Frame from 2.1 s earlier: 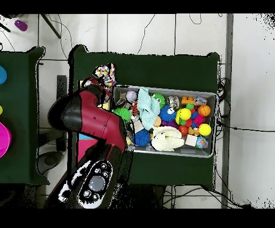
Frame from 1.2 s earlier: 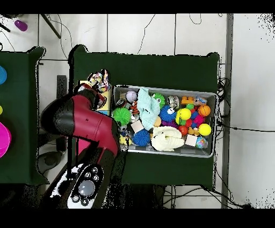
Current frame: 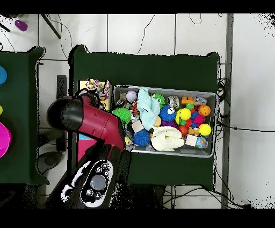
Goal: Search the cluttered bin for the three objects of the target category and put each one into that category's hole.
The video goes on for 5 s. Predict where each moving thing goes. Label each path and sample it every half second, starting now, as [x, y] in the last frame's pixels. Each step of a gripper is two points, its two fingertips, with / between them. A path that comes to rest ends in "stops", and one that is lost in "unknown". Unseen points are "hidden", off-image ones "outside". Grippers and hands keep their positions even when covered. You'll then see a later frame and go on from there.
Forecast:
multicolored polka-dot cloth: [98, 89] [93, 89] [89, 92] [87, 96] [87, 100] [92, 98] [97, 94] [100, 92] [95, 91] [90, 92] [91, 91]
gripper: [98, 96]/[98, 96] [92, 95]/[92, 95] [86, 99]/[86, 99] [83, 105]/[83, 105] [86, 109]/[86, 109] [97, 105]/[97, 105] [104, 101]/[104, 101] [102, 100]/[102, 100] [96, 98]/[96, 98] [90, 97]/[90, 97] [89, 95]/[89, 95]

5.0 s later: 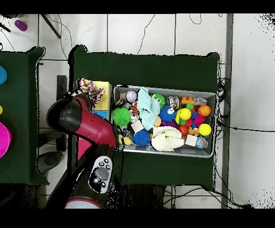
gripper: [89, 95]/[89, 95] [89, 95]/[89, 95] [90, 95]/[90, 95] [90, 95]/[90, 95] [97, 98]/[97, 98] [100, 97]/[100, 97] [100, 97]/[100, 97] [100, 95]/[100, 95] [100, 94]/[101, 94] stops

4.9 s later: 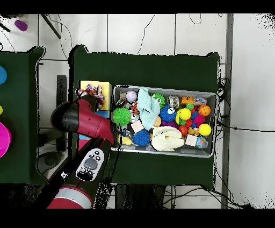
gripper: [99, 92]/[101, 94] [101, 95]/[101, 95] [101, 95]/[101, 95] [100, 96]/[100, 96] [98, 99]/[98, 99] [99, 102]/[99, 102] [100, 103]/[100, 103] [96, 104]/[103, 109] [95, 103]/[103, 109] [96, 107]/[101, 111] [101, 114]/[101, 114]

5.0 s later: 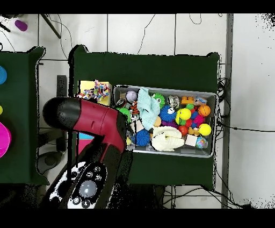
gripper: [101, 114]/[101, 114] [103, 106]/[103, 106] [103, 93]/[103, 93] [102, 91]/[102, 91] [100, 86]/[100, 86] [97, 84]/[97, 84] [96, 83]/[96, 83] [99, 87]/[99, 87] [99, 89]/[99, 89] [99, 94]/[99, 94] [97, 97]/[97, 97]

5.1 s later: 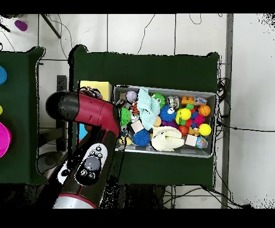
gripper: [97, 97]/[97, 97] [98, 92]/[98, 92] [100, 87]/[100, 87] [100, 87]/[100, 87] [100, 87]/[100, 87] [100, 92]/[100, 92] [100, 95]/[100, 95] [101, 90]/[101, 90] [102, 88]/[102, 88] [104, 88]/[104, 88] [104, 91]/[104, 91]

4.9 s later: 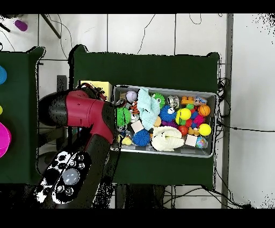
gripper: [104, 90]/[104, 90] [103, 92]/[103, 92] [100, 93]/[100, 93] [97, 91]/[97, 91] [97, 85]/[97, 85] [112, 74]/[112, 74] [120, 81]/[120, 81] [114, 90]/[114, 90] [112, 89]/[112, 89] [109, 83]/[109, 83] [102, 85]/[102, 85]

